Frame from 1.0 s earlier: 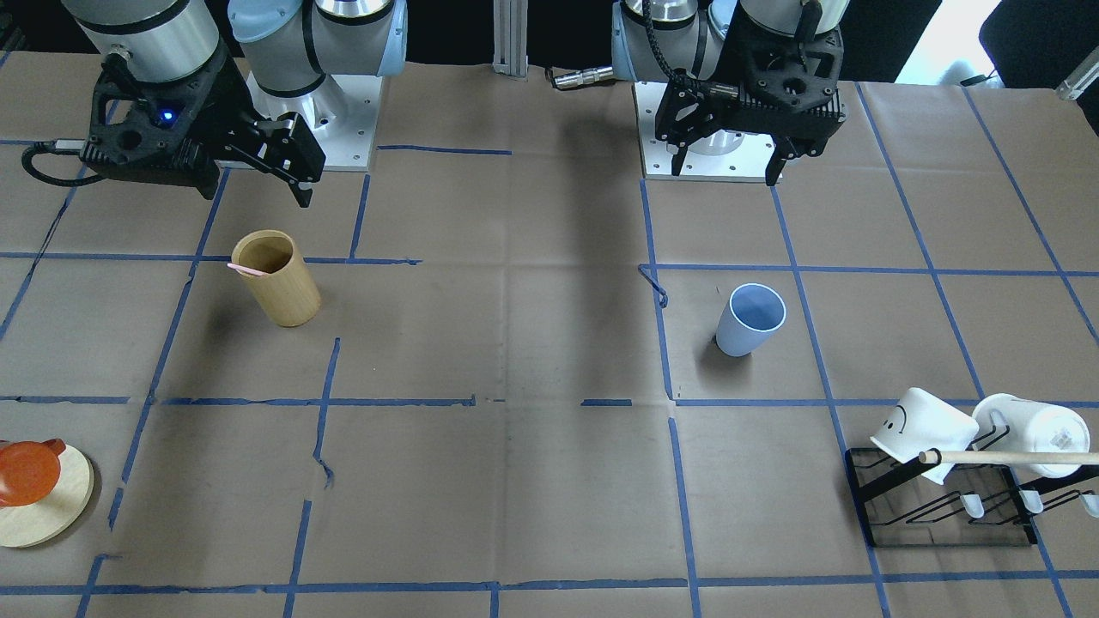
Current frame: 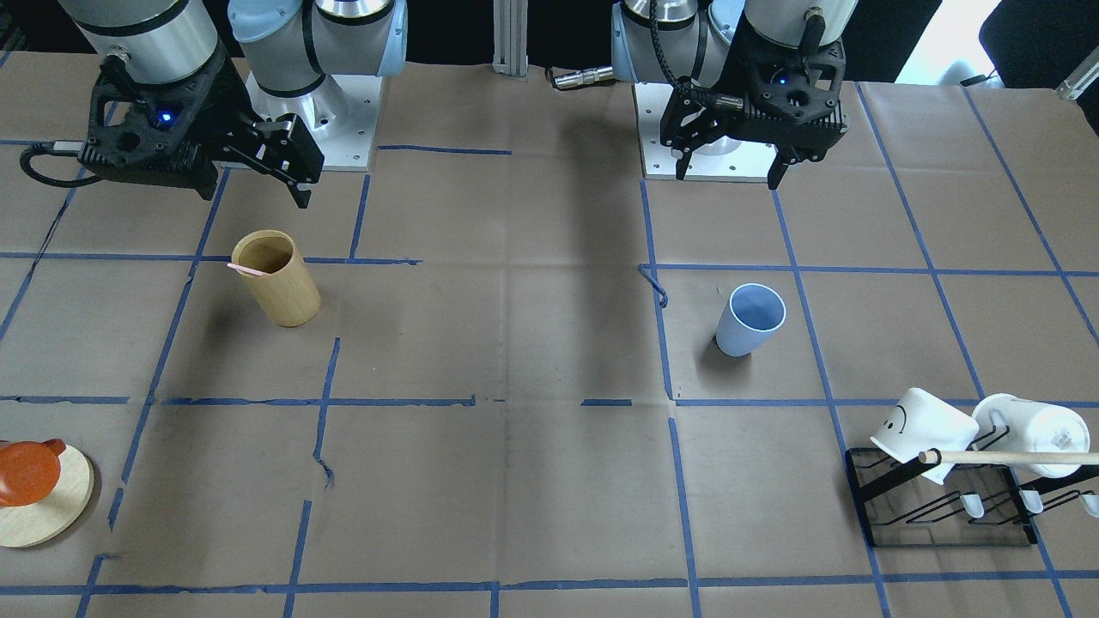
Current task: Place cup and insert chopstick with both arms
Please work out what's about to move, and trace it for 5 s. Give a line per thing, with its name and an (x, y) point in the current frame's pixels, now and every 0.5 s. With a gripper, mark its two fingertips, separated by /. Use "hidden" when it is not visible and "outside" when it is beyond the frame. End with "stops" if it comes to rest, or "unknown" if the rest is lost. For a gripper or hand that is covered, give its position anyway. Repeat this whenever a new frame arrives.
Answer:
light blue cup: (750, 319) (750, 319) (750, 319) (750, 319) (735, 319) (717, 319) (691, 323) (620, 346) (549, 369) (505, 382) (503, 381)
pink chopstick: (256, 273) (256, 273) (256, 273) (256, 273) (256, 273) (256, 273) (254, 269) (244, 241) (233, 214) (236, 201) (267, 218)
robot's left gripper: (767, 185)/(684, 176) (785, 233)/(711, 227) (763, 287)/(699, 281) (753, 307)/(694, 301) (739, 309)/(711, 307) (727, 306)/(724, 306) (665, 306)/(662, 307) (538, 332)/(535, 333) (489, 365)/(486, 366) (495, 373)/(479, 379) (535, 345)/(482, 360)
robot's right gripper: (303, 203)/(216, 194) (286, 208)/(199, 198) (230, 222)/(144, 214) (242, 263)/(164, 256) (266, 272)/(195, 267) (258, 270)/(217, 267) (234, 268)/(229, 268) (192, 230)/(187, 230) (177, 175)/(171, 174) (193, 184)/(187, 184) (225, 199)/(219, 199)

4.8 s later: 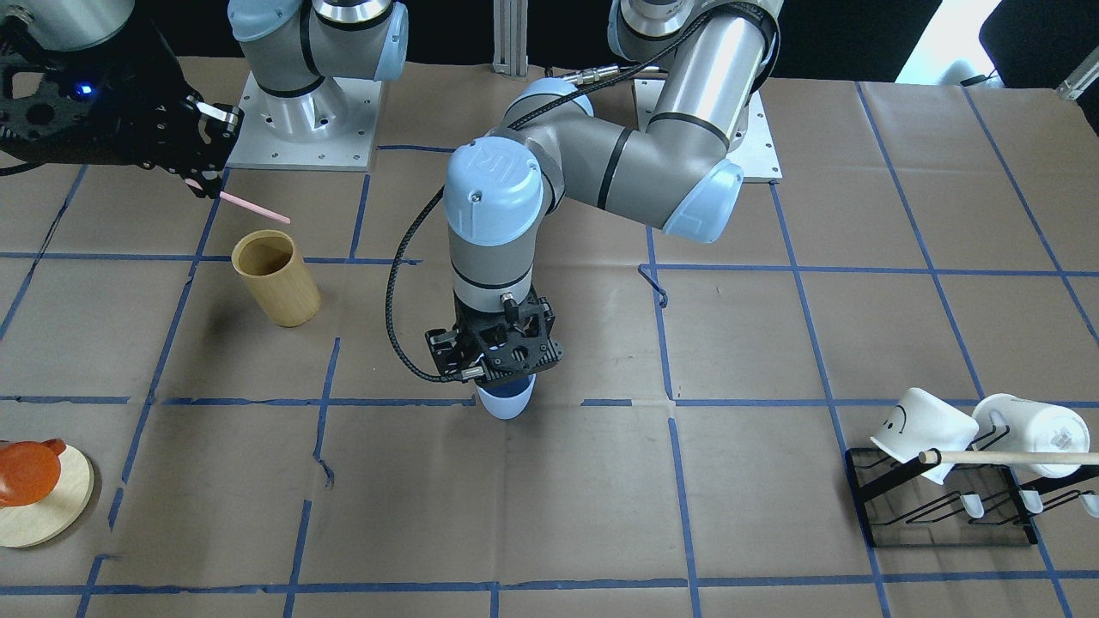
pink chopstick: (251, 206) (295, 238) (339, 270) hidden hidden hidden hidden hidden hidden (507, 395) (507, 395)
robot's left gripper: (514, 359)/(470, 373) (601, 311)/(543, 324) (728, 259)/(655, 260) (773, 213)/(687, 205) (779, 210)/(693, 201) (778, 208)/(692, 203) (774, 203)/(689, 197) stops
robot's right gripper: (212, 192)/(206, 192) (237, 213)/(232, 213) (298, 249)/(292, 248) (425, 311)/(419, 311) (513, 351)/(507, 351) (501, 363)/(496, 362) (496, 383)/(491, 382) (508, 391)/(490, 389) (499, 387)/(428, 375) (392, 294)/(301, 284) (313, 233)/(226, 223)

